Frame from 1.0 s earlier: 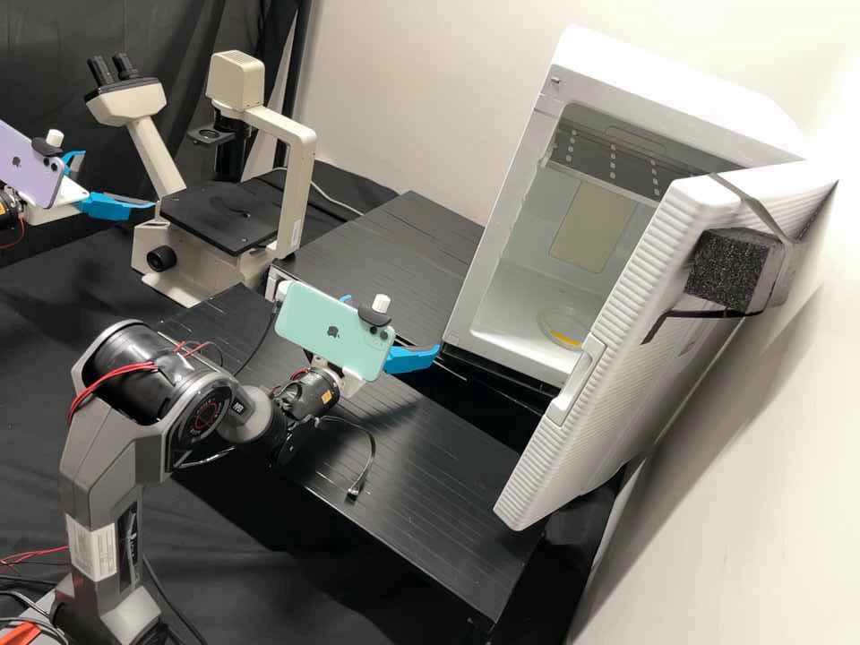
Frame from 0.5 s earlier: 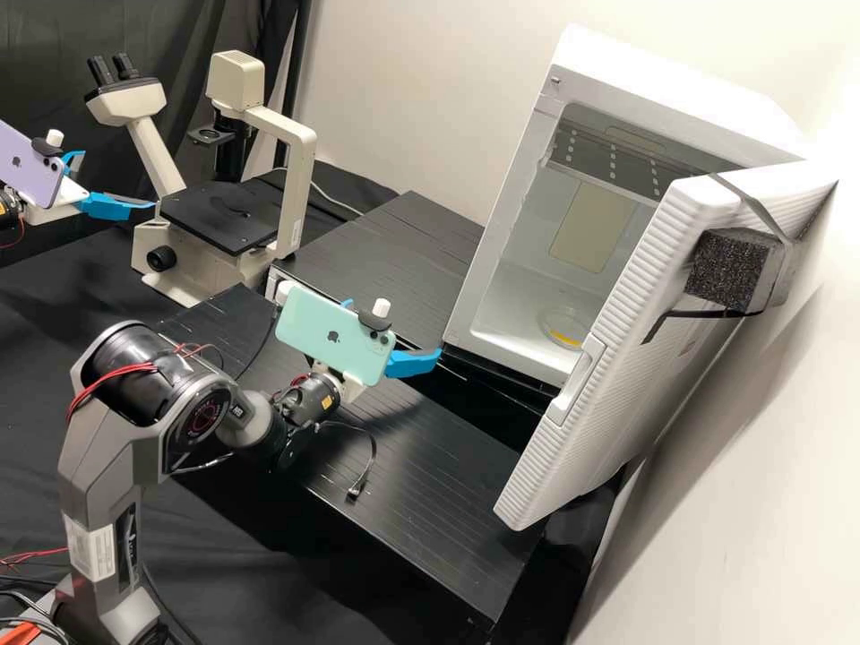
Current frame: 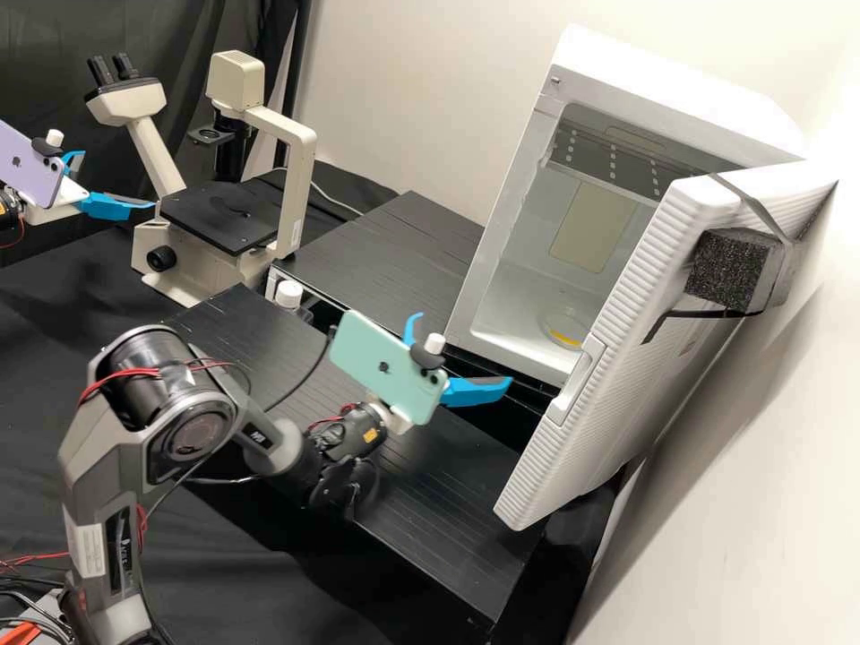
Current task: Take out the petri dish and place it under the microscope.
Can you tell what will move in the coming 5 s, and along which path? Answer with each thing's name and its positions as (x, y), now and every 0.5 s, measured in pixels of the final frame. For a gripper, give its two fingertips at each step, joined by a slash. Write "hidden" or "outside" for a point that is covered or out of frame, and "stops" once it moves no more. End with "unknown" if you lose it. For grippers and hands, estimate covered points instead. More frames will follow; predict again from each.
clear petri dish with yellow sample: (567, 328) (567, 328) hidden hidden hidden hidden hidden hidden hidden (554, 343) (522, 347)
robot's right gripper: (509, 384)/(426, 321) (589, 378)/(508, 315) (617, 366)/(535, 313) (619, 358)/(537, 307) (603, 348)/(537, 307) (599, 345)/(545, 314) (596, 348)/(542, 317) (594, 349)/(541, 317) (591, 351)/(538, 318) (592, 360)/(540, 318) (557, 374)/(504, 329)

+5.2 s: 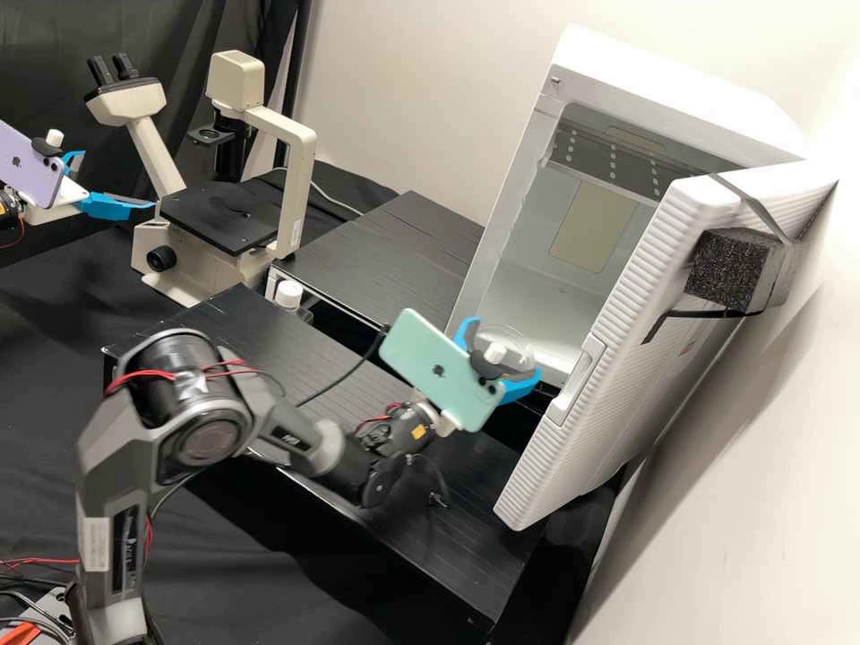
clear petri dish with yellow sample: (501, 351) (386, 293) (272, 235) (240, 212) (234, 207) stops
robot's right gripper: (533, 373)/(478, 325) (383, 277)/(313, 248) (296, 231)/(225, 212) (273, 216)/(207, 202) (262, 217)/(200, 207) (261, 211)/(201, 201) (259, 210)/(202, 199) (276, 214)/(191, 201) (280, 218)/(195, 206) (271, 222)/(177, 209) (297, 250)/(197, 229)

